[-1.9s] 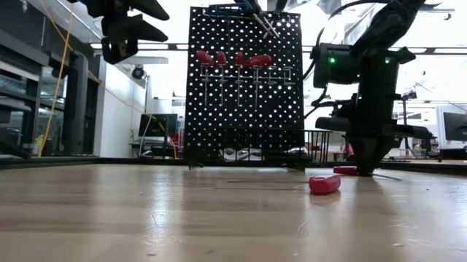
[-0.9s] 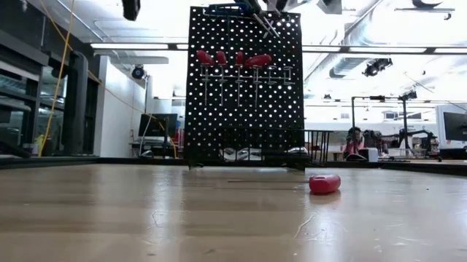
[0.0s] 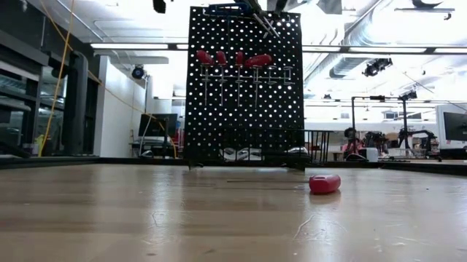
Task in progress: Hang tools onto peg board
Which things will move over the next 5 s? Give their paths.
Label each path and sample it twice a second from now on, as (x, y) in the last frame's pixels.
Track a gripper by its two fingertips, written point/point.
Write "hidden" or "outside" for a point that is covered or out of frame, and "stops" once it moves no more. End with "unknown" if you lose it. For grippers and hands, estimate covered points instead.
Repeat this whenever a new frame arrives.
small red T-handle hex key: hidden hidden hidden hidden hidden hidden hidden (223, 10) (231, 6) (235, 3) (238, 5)

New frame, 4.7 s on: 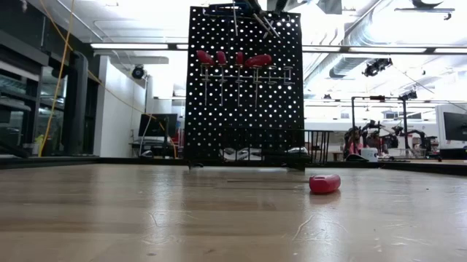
small red T-handle hex key: (234, 3) (241, 6) (272, 22) (286, 35) (279, 41) (277, 48) (276, 52) (274, 65) (273, 73) stops
large red T-handle hex key: (306, 183) (306, 183) (306, 183) (306, 183) (306, 183) (306, 183) (306, 183) (306, 183) (310, 183) (317, 183) (323, 183)
robot's left gripper: outside outside (190, 21)/(191, 4) (188, 17)/outside (187, 17)/outside (187, 17)/outside (188, 17)/outside (187, 18)/outside (171, 37)/(170, 14) (176, 95)/(168, 82) (163, 100)/(158, 83)
robot's right gripper: outside outside (307, 9)/(309, 9) (289, 28)/(292, 29) (280, 30)/(282, 31) (275, 43)/(277, 44) (276, 46)/(279, 47) (271, 46)/(284, 49) (308, 31)/(316, 43) (332, 97)/(323, 112) (301, 197)/(297, 192)

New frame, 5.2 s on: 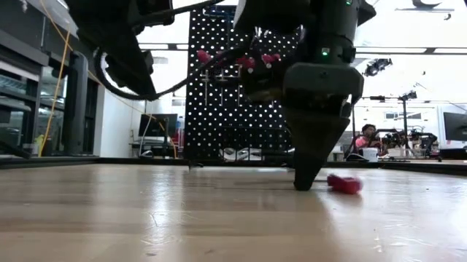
large red T-handle hex key: (325, 183) (337, 113) (301, 31) (304, 9) hidden hidden hidden hidden hidden hidden hidden
robot's left gripper: (155, 98)/(147, 79) (171, 39)/(162, 14) outside outside outside outside outside outside outside outside outside
robot's right gripper: (307, 217)/(307, 210) (326, 148)/(325, 148) (267, 41)/(267, 41) outside outside outside outside outside outside outside outside

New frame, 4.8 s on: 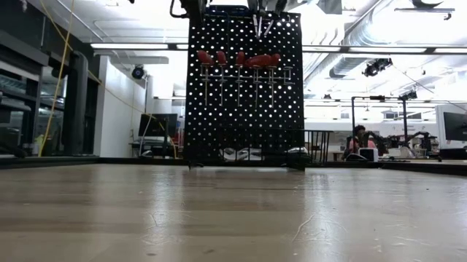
large red T-handle hex key: hidden hidden hidden hidden (290, 25) (286, 35) (289, 52) (290, 55) (288, 62) (288, 74) (290, 75)
robot's left gripper: outside outside outside (200, 42)/(204, 36) (197, 16)/(200, 9) outside outside outside outside outside outside
robot's right gripper: outside outside outside outside/(301, 0) (294, 35)/(294, 35) (282, 50)/(282, 50) (287, 61)/(287, 61) (287, 62)/(287, 62) (281, 74)/(281, 74) (282, 73)/(288, 73) (297, 71)/(305, 71)

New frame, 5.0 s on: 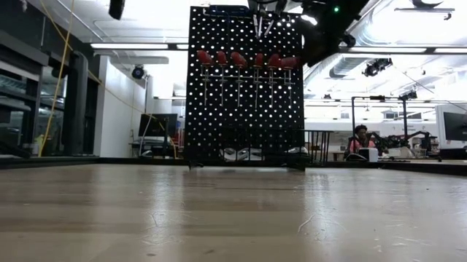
robot's left gripper: outside outside (159, 47)/(159, 47) (149, 81)/(149, 81) (149, 82)/(149, 82) (149, 82)/(149, 81) (149, 82)/(149, 82) (149, 85)/(149, 84) (148, 90)/(148, 90) (144, 90)/(144, 90) (121, 64)/(121, 64)
robot's right gripper: (297, 71)/(305, 71) (325, 74)/(331, 74) (332, 67)/(332, 67) (312, 61)/(312, 61) (321, 35)/(321, 35) (334, 62)/(334, 62) (366, 157)/(366, 157) (361, 76)/(361, 76) stops

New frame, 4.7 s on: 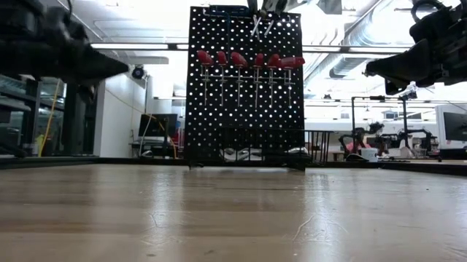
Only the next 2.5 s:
robot's left gripper: (132, 74)/(132, 74) (119, 64)/(119, 64) stops

